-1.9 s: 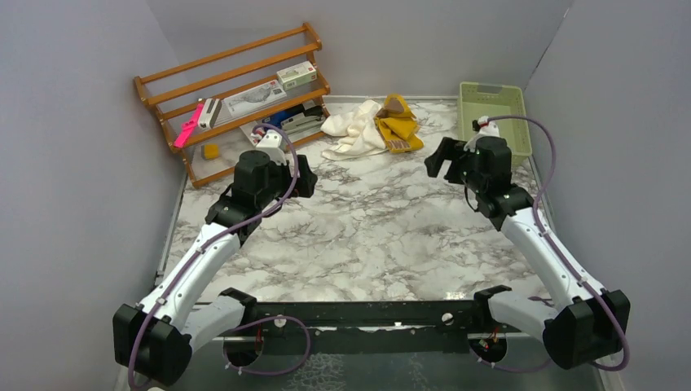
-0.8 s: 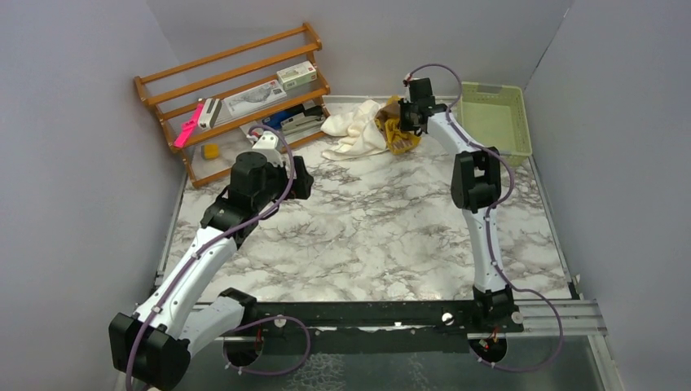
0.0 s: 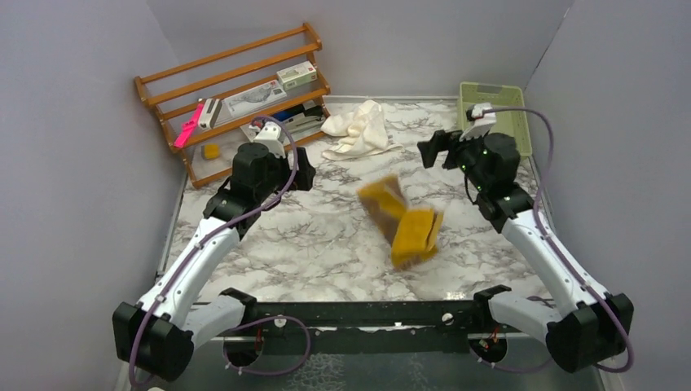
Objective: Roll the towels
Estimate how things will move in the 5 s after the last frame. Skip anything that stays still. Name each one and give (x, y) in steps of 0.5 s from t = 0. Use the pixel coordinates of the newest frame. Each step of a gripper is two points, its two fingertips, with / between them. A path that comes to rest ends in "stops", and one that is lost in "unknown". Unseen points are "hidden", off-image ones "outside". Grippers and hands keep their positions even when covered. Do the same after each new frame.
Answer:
yellow and brown bear towel: (402, 221) (399, 233) (397, 238) (401, 240) (362, 173) (340, 232) (339, 233) (338, 233) (338, 233) (337, 233) (342, 221)
robot's left gripper: (284, 167)/(315, 170) (345, 209)/(371, 219) (356, 227)/(380, 237) (374, 223)/(375, 223) (307, 161)/(307, 161) (265, 218)/(286, 213) (268, 194)/(292, 193) (260, 179)/(282, 180) (259, 188)/(280, 190) (272, 191)/(272, 191) (267, 175)/(267, 175)
robot's right gripper: (418, 143)/(450, 137) (411, 194)/(435, 195) (408, 232)/(427, 234) (407, 250)/(409, 250) (405, 163)/(407, 163) (418, 211)/(445, 213) (409, 205)/(430, 206) (410, 228)/(424, 228) (407, 237)/(416, 236) (408, 241)/(419, 241) (417, 217)/(419, 217)

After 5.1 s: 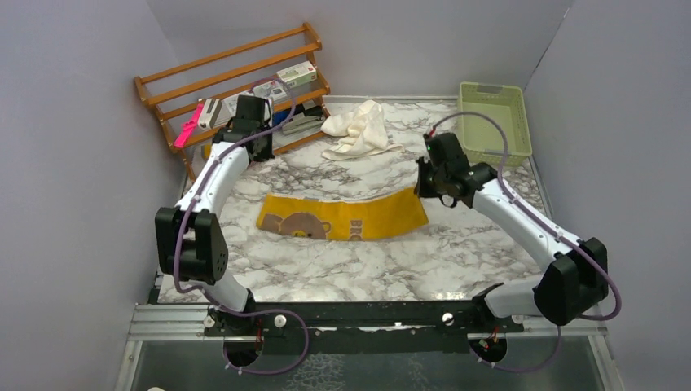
yellow and brown bear towel: (343, 217) (367, 188) (369, 190) (370, 190) (370, 190) (361, 174) (344, 125) (341, 178) (348, 205) (344, 206) (339, 202)
robot's left gripper: (263, 156)/(263, 156) (265, 168)/(281, 167) (300, 202)/(320, 201) (299, 203)/(318, 201) (310, 202)/(310, 202) (295, 159)/(295, 159) (218, 71)/(218, 71) (226, 147)/(227, 146) (268, 199)/(269, 199) (249, 151)/(275, 140) (262, 172)/(287, 162)
robot's right gripper: (417, 191)/(418, 191) (436, 165)/(438, 165) (436, 170)/(437, 170) (434, 171)/(436, 171) (434, 172)/(436, 172) (435, 166)/(437, 166) (474, 100)/(476, 100) (474, 143)/(476, 143) (428, 176)/(429, 176) (383, 100)/(401, 101) (334, 145)/(347, 142)

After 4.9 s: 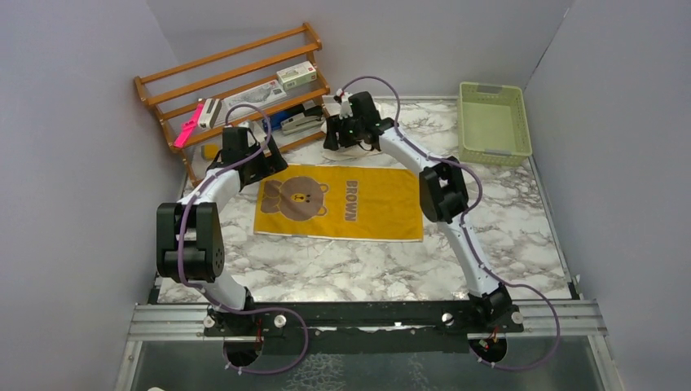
yellow and brown bear towel: (339, 202) (339, 202) (339, 202) (338, 201) (339, 201) (342, 202) (349, 203) stops
white towel: (360, 132) (404, 121) (422, 117) stops
robot's left gripper: (262, 175)/(286, 164) (261, 150)/(281, 148) (262, 160)/(275, 160) (264, 177)/(277, 175) (264, 172)/(277, 169) (253, 169)/(270, 164) (253, 172)/(268, 168) (253, 174)/(269, 171) (262, 169)/(275, 167) (275, 170)/(287, 170) (274, 169)/(282, 169)
robot's right gripper: (326, 146)/(339, 142) (405, 112)/(419, 115) (403, 103)/(419, 99) (401, 138)/(416, 137) (399, 153)/(412, 153) (390, 217)/(400, 219) (407, 225)/(419, 228) (416, 224)/(432, 228) (413, 201)/(429, 204) stops

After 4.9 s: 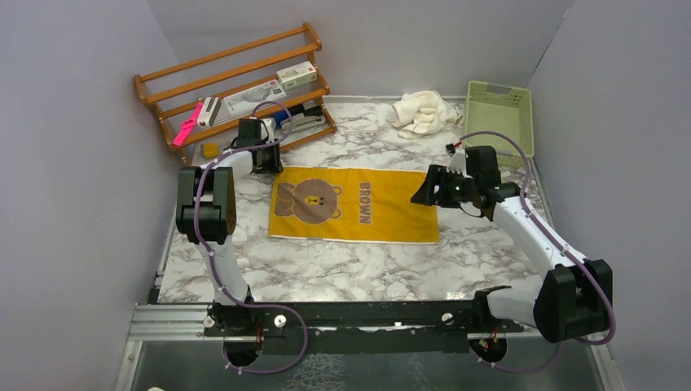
yellow and brown bear towel: (353, 204) (353, 204) (352, 204) (351, 204) (351, 204) (351, 204) (355, 195) (361, 182) (363, 198) stops
robot's left gripper: (273, 169)/(281, 169) (277, 169)/(277, 169) (271, 165)/(271, 165) (273, 166)/(273, 166) (274, 166)/(274, 166) (274, 167)/(275, 167) (275, 168)/(275, 168) (276, 154)/(276, 154) (277, 180)/(277, 179) (282, 197)/(282, 196) (275, 192)/(290, 188)
robot's right gripper: (413, 199)/(428, 201) (414, 192)/(432, 195) (415, 167)/(432, 171) (421, 174)/(433, 176) (427, 172)/(437, 173) (417, 173)/(427, 172) (430, 172)/(431, 172) (441, 140)/(442, 140) (449, 175)/(451, 176) (448, 189)/(450, 190) (448, 171)/(467, 178)

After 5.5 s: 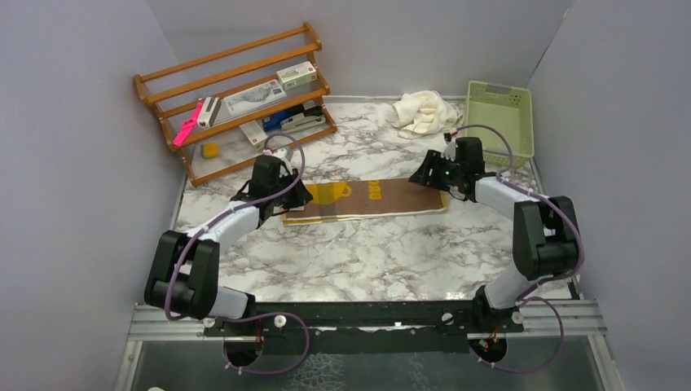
yellow and brown bear towel: (365, 201) (365, 201) (366, 201) (366, 201) (366, 201) (366, 201) (365, 201) (350, 196) (310, 194) (327, 194) (333, 195)
robot's left gripper: (307, 196)/(311, 196) (291, 207)/(299, 204) (276, 191)/(286, 188) (285, 210)/(292, 207) (284, 210)/(296, 204) (282, 211)/(294, 206) (292, 213)/(295, 211) (276, 196)/(277, 196) (237, 191)/(238, 191) (293, 171)/(293, 171) (342, 173)/(343, 173)

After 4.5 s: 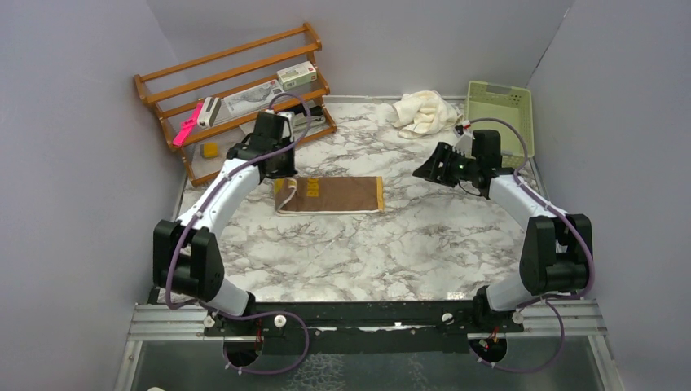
yellow and brown bear towel: (327, 194) (333, 195) (338, 195) (342, 195) stops
robot's left gripper: (292, 171)/(292, 171) (342, 173)/(342, 173) (357, 179)/(358, 179) (360, 197)/(360, 197) (363, 193)/(367, 193) (352, 173)/(376, 175) (295, 174)/(308, 171) (316, 176)/(324, 173) (318, 189)/(326, 186) (320, 180)/(329, 176) (327, 172)/(327, 172)
robot's right gripper: (415, 173)/(426, 178) (414, 175)/(425, 180) (413, 176)/(424, 181) (413, 177)/(423, 181) (412, 177)/(423, 181) (396, 181)/(407, 182) (344, 182)/(356, 179) (332, 200)/(345, 198) (366, 203)/(382, 202) (357, 174)/(370, 171) (334, 175)/(335, 175)

